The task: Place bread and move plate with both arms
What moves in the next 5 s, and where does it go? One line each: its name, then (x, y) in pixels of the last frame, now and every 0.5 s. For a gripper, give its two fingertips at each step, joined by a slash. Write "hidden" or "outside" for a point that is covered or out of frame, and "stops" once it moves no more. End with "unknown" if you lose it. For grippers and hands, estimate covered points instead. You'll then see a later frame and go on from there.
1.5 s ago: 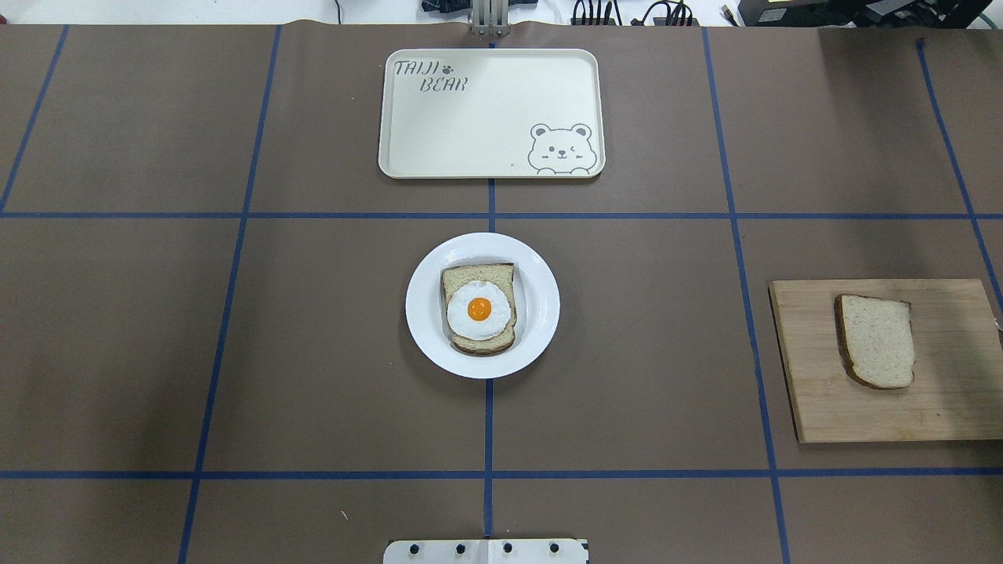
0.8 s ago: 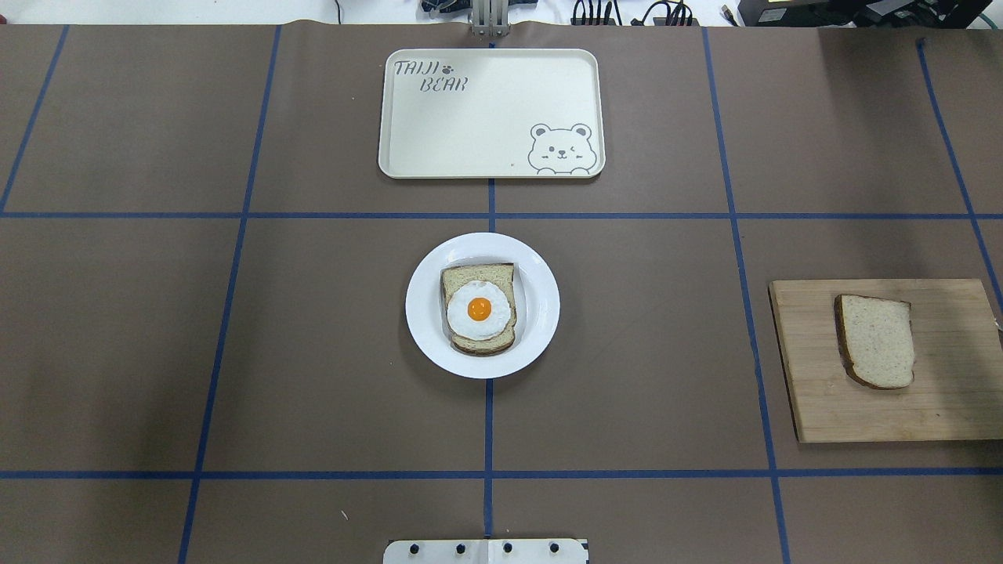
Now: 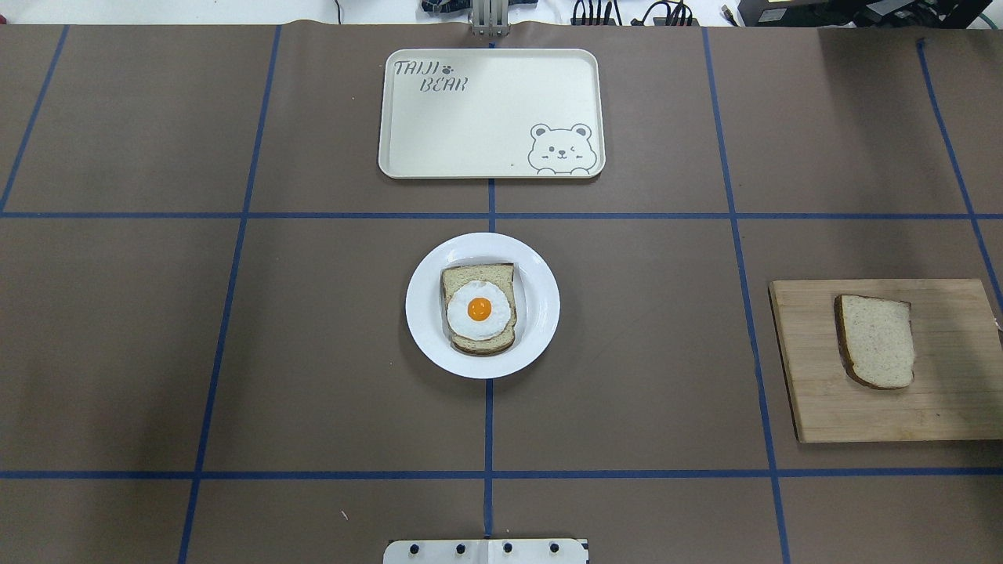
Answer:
plain bread slice: (876, 342) (876, 342) (876, 342) (876, 342) (876, 342) (876, 342) (877, 342) (879, 341) (870, 339) (843, 319) (783, 272)
robot's right gripper: outside (975, 276)/outside (914, 309)/(963, 311) (902, 318)/(948, 319) (896, 324)/(940, 324) (888, 329)/(928, 328) (887, 331)/(919, 330) (896, 330)/(902, 330) (893, 321)/(895, 320) (884, 304)/(885, 304) (799, 244)/(801, 244)

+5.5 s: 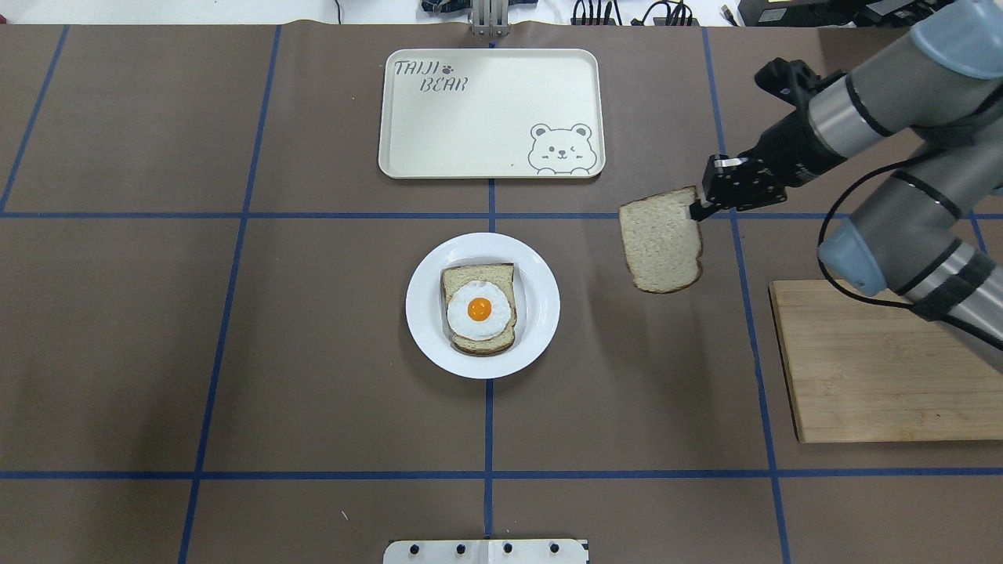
plain bread slice: (661, 240) (524, 271) (480, 295) (468, 305) (468, 306) (473, 306) stops
robot's left gripper: outside outside outside outside outside outside outside outside outside/(2, 201) (184, 240)/(233, 215) (315, 287)/(359, 257)
robot's right gripper: (646, 219)/(648, 220) (545, 244)/(546, 245) (502, 269)/(503, 269) (490, 280)/(492, 280) (494, 282)/(495, 283) (498, 283)/(500, 283) (497, 280)/(509, 283) (501, 266)/(548, 279) (607, 212)/(656, 231) (740, 203)/(788, 215) (875, 212)/(927, 211)

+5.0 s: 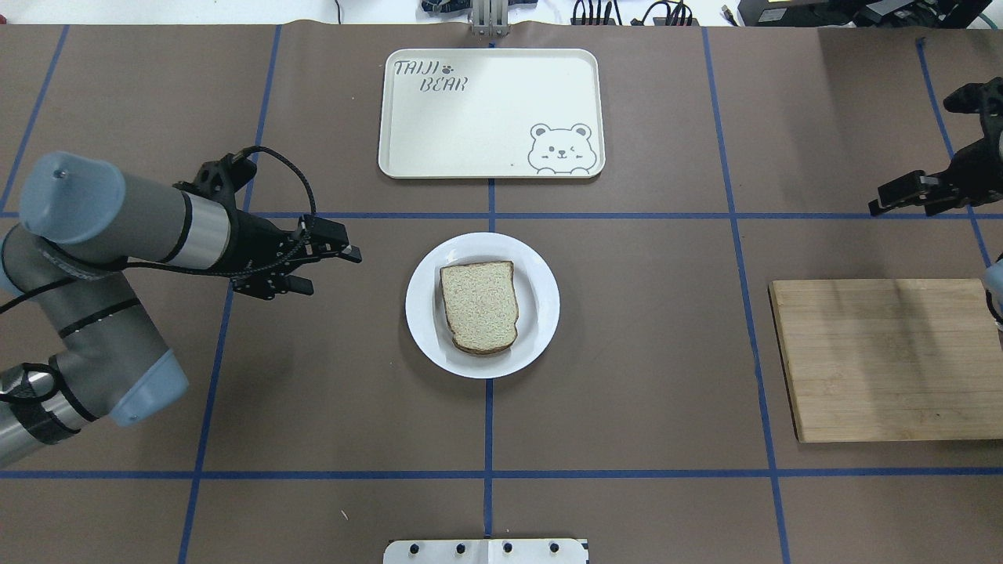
plain bread slice: (480, 306) (480, 306) (480, 306) (480, 306) (480, 306) (480, 306) (487, 308) (506, 281) (524, 226) (534, 162) (520, 123)
round white plate: (483, 306) (483, 306) (483, 306) (483, 306) (483, 306) (483, 305) (488, 306) (501, 280) (515, 228) (526, 167) (514, 133)
bread slice with fried egg: (480, 309) (480, 309) (480, 309) (480, 309) (480, 309) (480, 309) (485, 309) (498, 284) (512, 233) (523, 175) (511, 137)
robot's left gripper: (313, 287)/(357, 256) (376, 320)/(412, 291) (400, 330)/(424, 311) (406, 332)/(424, 317) (422, 341)/(439, 329) (430, 342)/(444, 331) (439, 340)/(443, 337) (454, 317)/(456, 315) (481, 261)/(482, 258) (503, 204)/(504, 201) (486, 157)/(487, 154)
robot's right gripper: (873, 212)/(924, 211) (971, 205)/outside (983, 205)/outside (983, 205)/outside (984, 206)/outside (983, 207)/outside (983, 206)/outside (981, 203)/outside stops

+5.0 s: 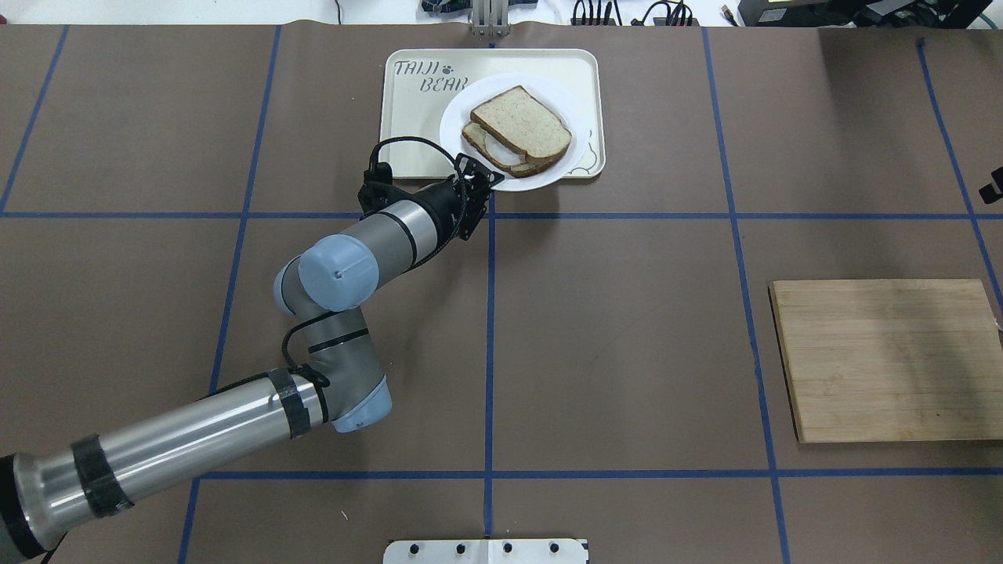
plain bread slice: (520, 124) (499, 95) (497, 100) stops
round white plate: (514, 133) (491, 105) (487, 110) stops
bread slice with fried egg: (511, 138) (490, 112) (487, 116) stops
robot's left gripper: (487, 157)/(487, 155) (484, 148)/(484, 146) (484, 154)/(484, 152) (487, 157)/(487, 152) (492, 168)/(495, 137) (461, 183)/(463, 151) (391, 217)/(406, 176) (238, 188)/(272, 164) (49, 122)/(106, 125) outside outside
robot's right gripper: (981, 199)/outside (978, 196)/outside (977, 196)/outside (976, 195)/outside (971, 187)/outside (969, 183)/outside (964, 172)/outside (962, 168)/outside (963, 167)/outside (970, 167)/outside (977, 179)/outside

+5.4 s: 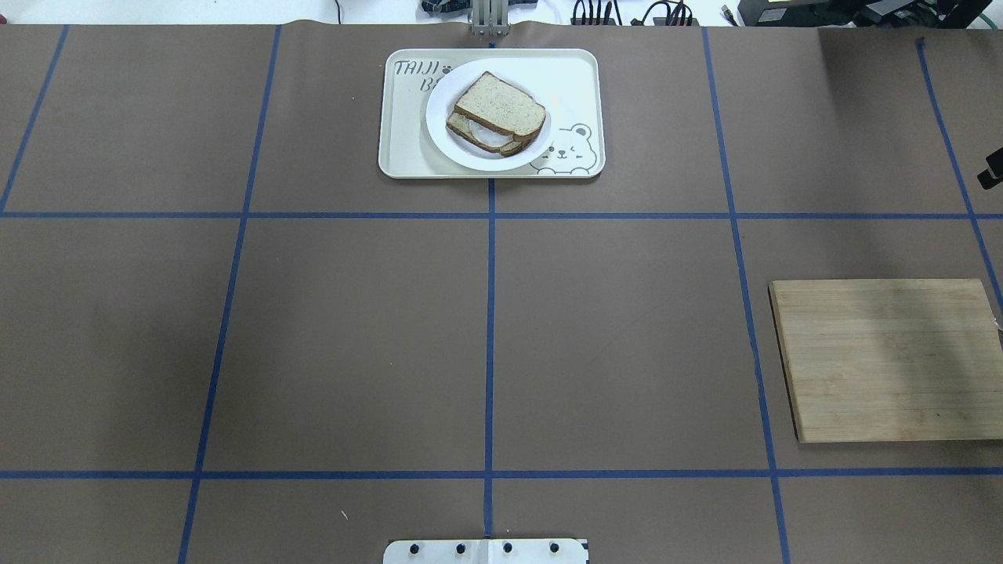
robot's right gripper: (980, 186)/outside (990, 201)/outside (998, 209)/outside outside (999, 214)/outside (994, 214)/outside (986, 215)/outside stops

